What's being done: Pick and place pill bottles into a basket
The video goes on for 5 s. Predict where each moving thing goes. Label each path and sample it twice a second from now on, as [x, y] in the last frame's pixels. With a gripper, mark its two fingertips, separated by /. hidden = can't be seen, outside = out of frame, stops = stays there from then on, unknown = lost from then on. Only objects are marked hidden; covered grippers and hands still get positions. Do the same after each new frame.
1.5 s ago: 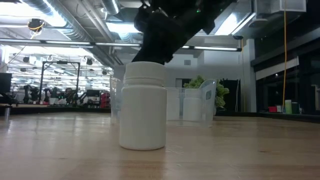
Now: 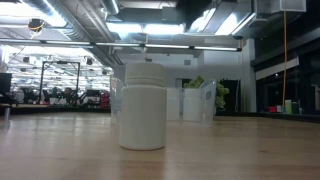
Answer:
robot's right gripper: [192, 21]/[182, 33] outside outside outside outside outside outside outside outside outside outside/[219, 15]

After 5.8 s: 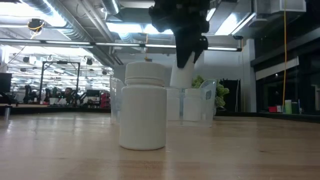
white pill bottle: [183, 69] [181, 85] [177, 94] [174, 103] stops
robot's left gripper: outside outside outside outside outside outside [117, 3]/outside [116, 40]/outside [96, 121]/[110, 62] [98, 74]/outside [127, 32]/outside
robot's right gripper: [179, 68]/[184, 73] [177, 85]/[181, 88] [175, 90]/[179, 93] [172, 86]/[181, 91] [170, 23]/[177, 26] outside outside outside outside outside outside

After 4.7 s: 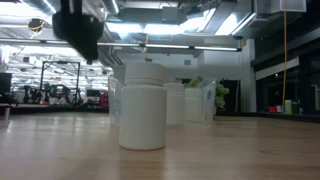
white pill bottle: [143, 106] [143, 106] [143, 106] [143, 106] [143, 106] [143, 106] [142, 106] [145, 83] [155, 61] [170, 47] [176, 35]
robot's left gripper: [94, 62]/outside [159, 32]/outside [170, 32]/outside [137, 66]/[121, 17] [153, 85]/[148, 45] [162, 109]/[163, 78] [153, 122]/[154, 102] [154, 115]/[157, 104] [162, 48]/[163, 41] [170, 38]/[172, 34] [190, 48]/[190, 44]

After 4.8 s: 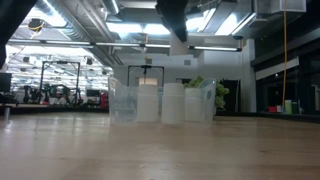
white pill bottle: [179, 38] [172, 31] [164, 25] [150, 28] [131, 46] [130, 62] [127, 73] [126, 83] [126, 92] [122, 99] [115, 102]
white pill bottle: [174, 103] [174, 103] [174, 103] [174, 103] [174, 103] [174, 104] [177, 104] [178, 104] [173, 104] [160, 103] [149, 103]
white pill bottle: [193, 105] [193, 105] [193, 105] [193, 105] [193, 105] [193, 105] [193, 105] [193, 105] [189, 105] [180, 104] [174, 104]
white pill bottle: [147, 103] [147, 103] [147, 103] [147, 103] [147, 103] [148, 103] [153, 103] [155, 103] [153, 103] [145, 103] [137, 103]
clear plastic basket: [162, 104] [162, 104] [162, 104] [162, 104] [162, 104] [162, 104] [162, 104] [162, 104] [156, 104] [142, 103] [135, 102]
robot's left gripper: [182, 44]/[183, 41] [185, 57]/[184, 54] [176, 43]/[174, 37] [155, 30]/[154, 21] [139, 50]/[137, 44] [140, 67]/[137, 62] [135, 81]/[132, 77] [135, 84]/[132, 78] [136, 100]/[133, 96] [132, 107]/[128, 101] [128, 103]/[123, 94]
robot's right gripper: outside outside outside/[256, 2] outside outside outside outside outside outside stops

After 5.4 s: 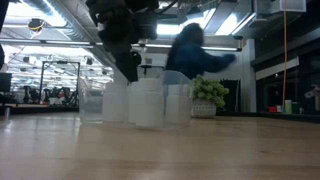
robot's left gripper: [136, 85]/[131, 74] [160, 22]/[157, 3] outside outside [85, 27]/[72, 9] [88, 52]/[80, 38] stops
robot's right gripper: outside outside outside outside outside [240, 0]/[240, 6] [251, 28]/[249, 34] [259, 40]/[251, 46] [267, 37]/[256, 44] stops

